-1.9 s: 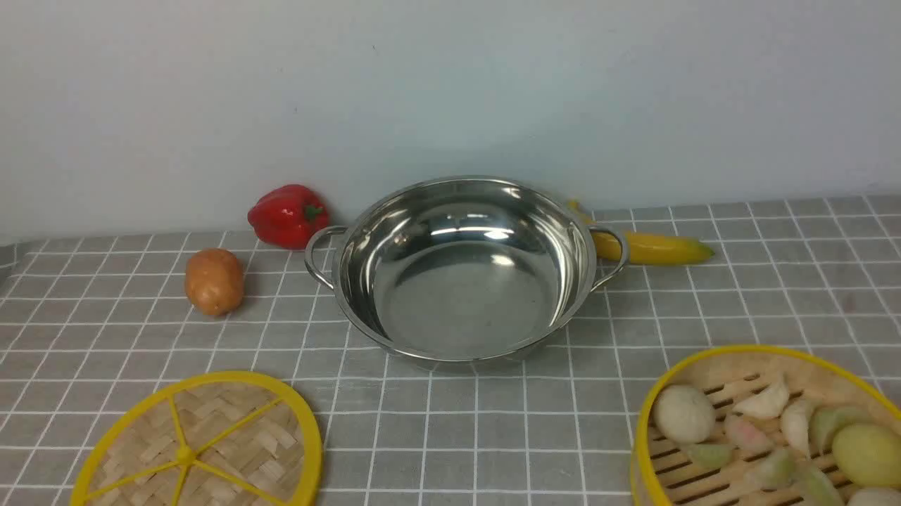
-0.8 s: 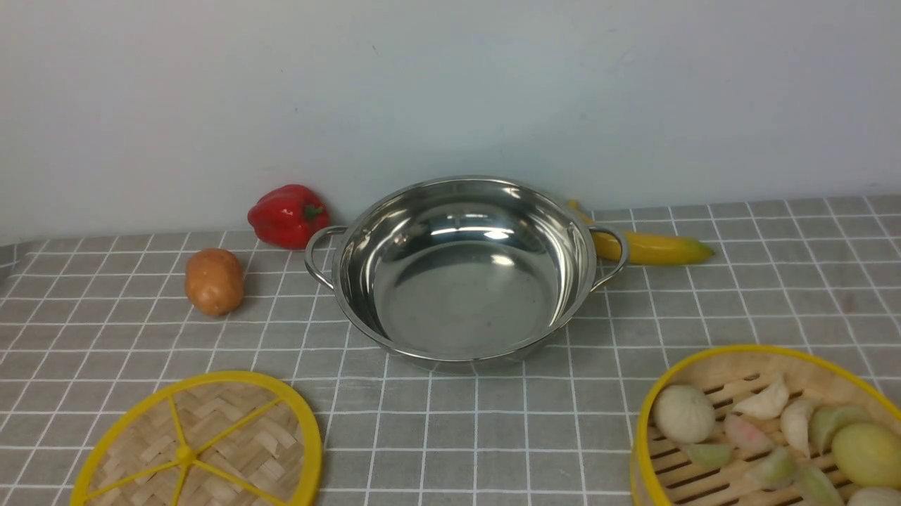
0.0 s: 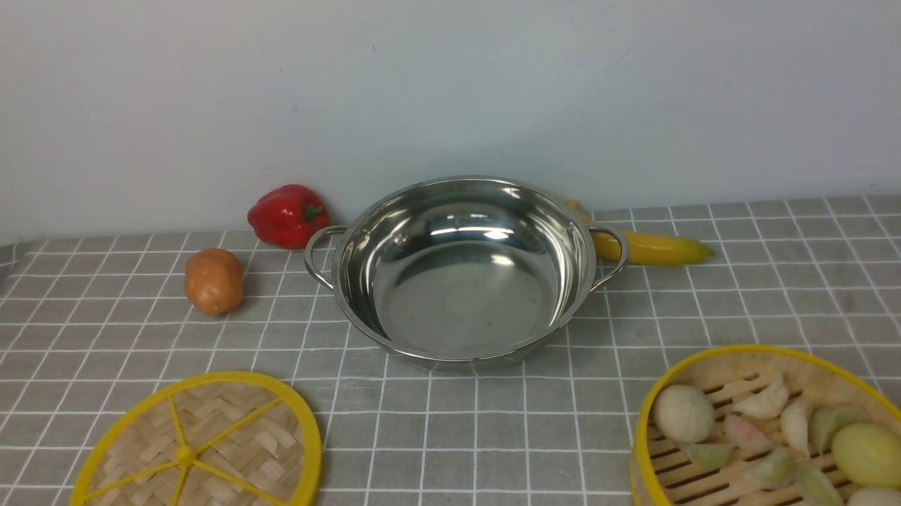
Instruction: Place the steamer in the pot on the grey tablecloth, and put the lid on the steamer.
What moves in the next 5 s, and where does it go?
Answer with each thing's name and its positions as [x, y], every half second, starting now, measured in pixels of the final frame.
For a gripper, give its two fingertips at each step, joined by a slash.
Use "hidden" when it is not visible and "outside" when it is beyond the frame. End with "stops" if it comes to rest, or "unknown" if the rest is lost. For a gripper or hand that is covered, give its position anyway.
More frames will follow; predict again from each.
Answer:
bamboo steamer basket with dumplings: [784, 454] [784, 454] [784, 454] [784, 454] [784, 454] [783, 452] [782, 451] [778, 424] [720, 310] [560, 201] [500, 225]
robot's right gripper: outside outside outside outside outside outside outside outside [695, 334]/[704, 322] [558, 253]/[563, 240] [482, 278]/[483, 265]

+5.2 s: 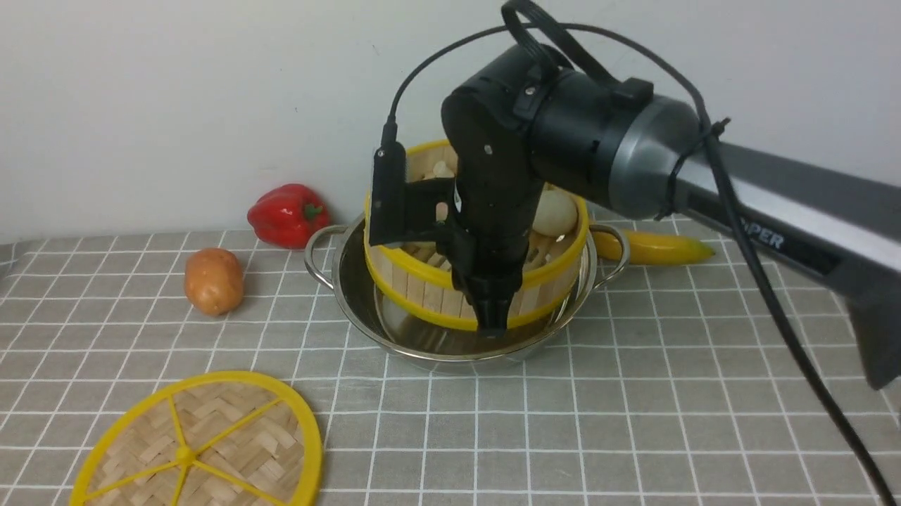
bamboo steamer basket with dumplings: [476, 235] [472, 268] stops
robot's right gripper: [480, 294]/[480, 281] [476, 328]/[477, 316] [473, 338]/[474, 319] [472, 262]/[484, 218] [486, 105]/[499, 88] outside outside outside outside outside outside

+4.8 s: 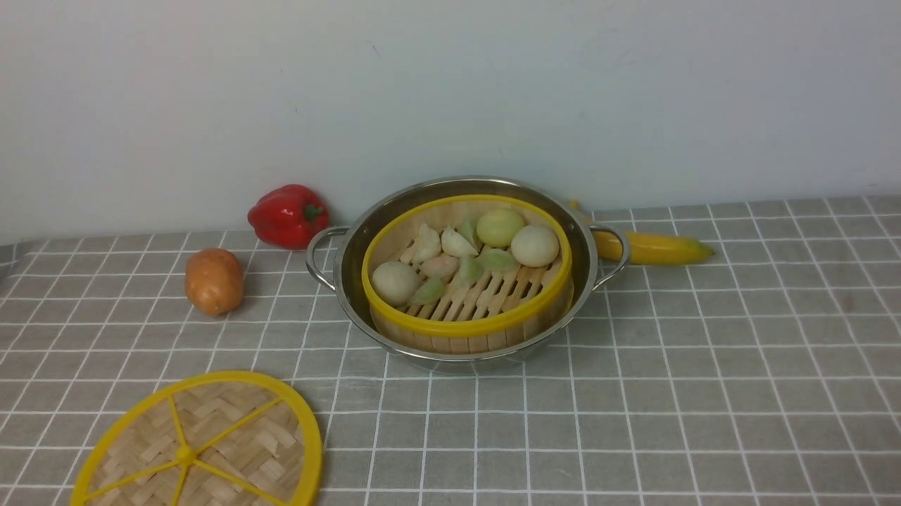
robot's left gripper: outside outside outside outside outside [3, 478]/[42, 474] outside outside outside/[35, 479] [136, 443]/[178, 449] [170, 442]/[207, 452]

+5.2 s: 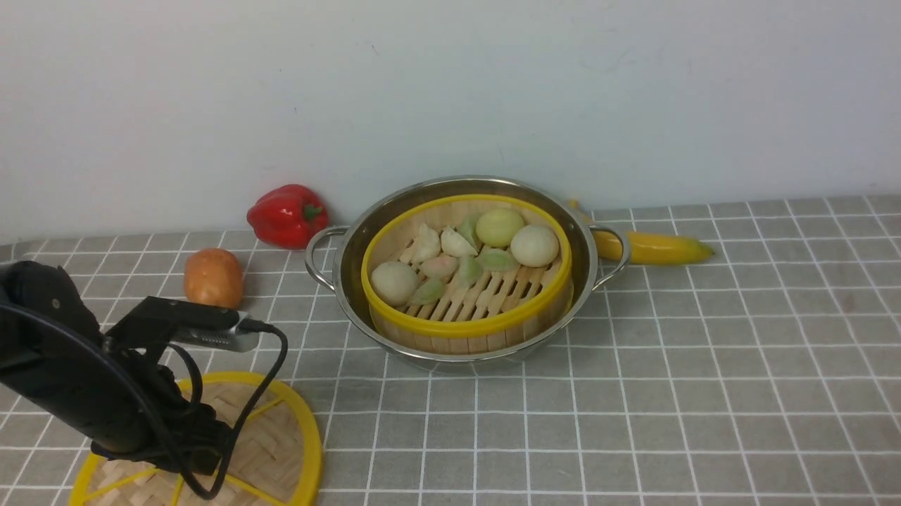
woven lid with yellow rim: [196, 461] [210, 405] [238, 301] [266, 197] [332, 201] [400, 214] [448, 226] [454, 235] [458, 238] [461, 245] [464, 238]
robot's left gripper: [176, 451]/[212, 460] [189, 455]/[201, 457] [171, 358]/[184, 360] [219, 161]/[229, 167] [403, 161]/[408, 171] [427, 193]/[431, 202] [438, 196]/[442, 205] [444, 203]/[448, 213] [447, 204]/[450, 214] [453, 211]/[455, 221] [456, 205]/[459, 215]

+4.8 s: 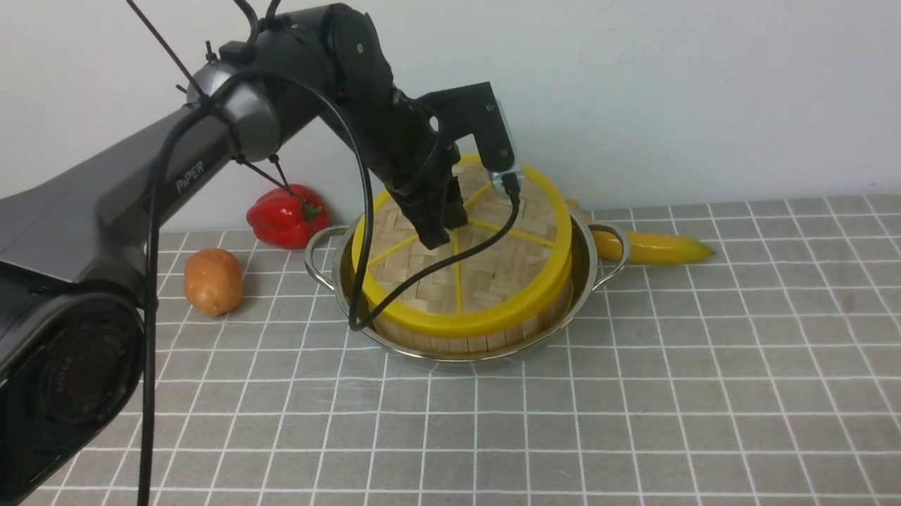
woven lid with yellow rim: [462, 245] [469, 225] [465, 207] [457, 208] [439, 201] [431, 216] [452, 235] [459, 233] [459, 236] [458, 242] [460, 246]
robot's left gripper: [456, 210]/[458, 220] [459, 194]/[461, 204] [450, 175]/[453, 185] [442, 173]/[446, 182] [435, 164]/[440, 173] [425, 172]/[431, 181] [433, 207]/[438, 215] [451, 212]/[456, 220] [446, 204]/[450, 213] [448, 209]/[453, 217] [453, 208]/[456, 217]

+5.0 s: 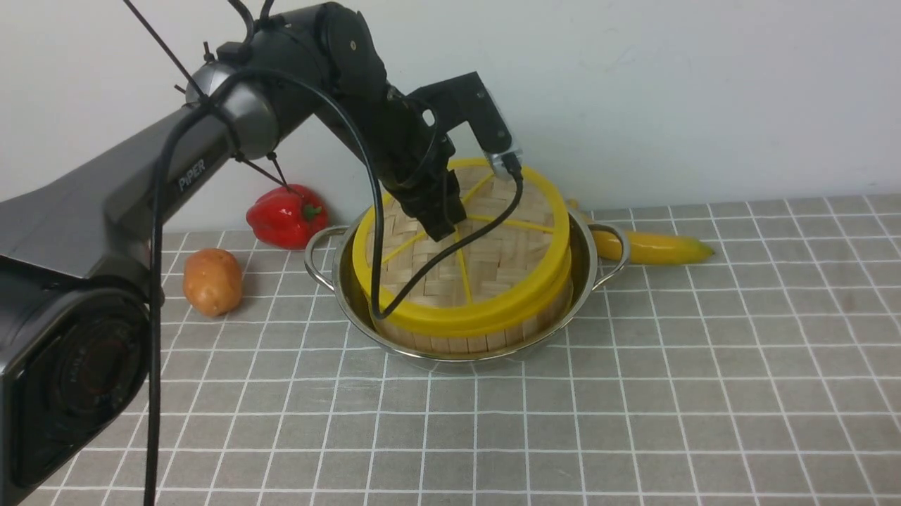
robot's left gripper: [453, 208]/[456, 217] [454, 208]/[458, 217] [453, 190]/[464, 216] [425, 67]/[448, 94] outside outside [113, 228]/[165, 247] [56, 486]/[114, 499] outside stops

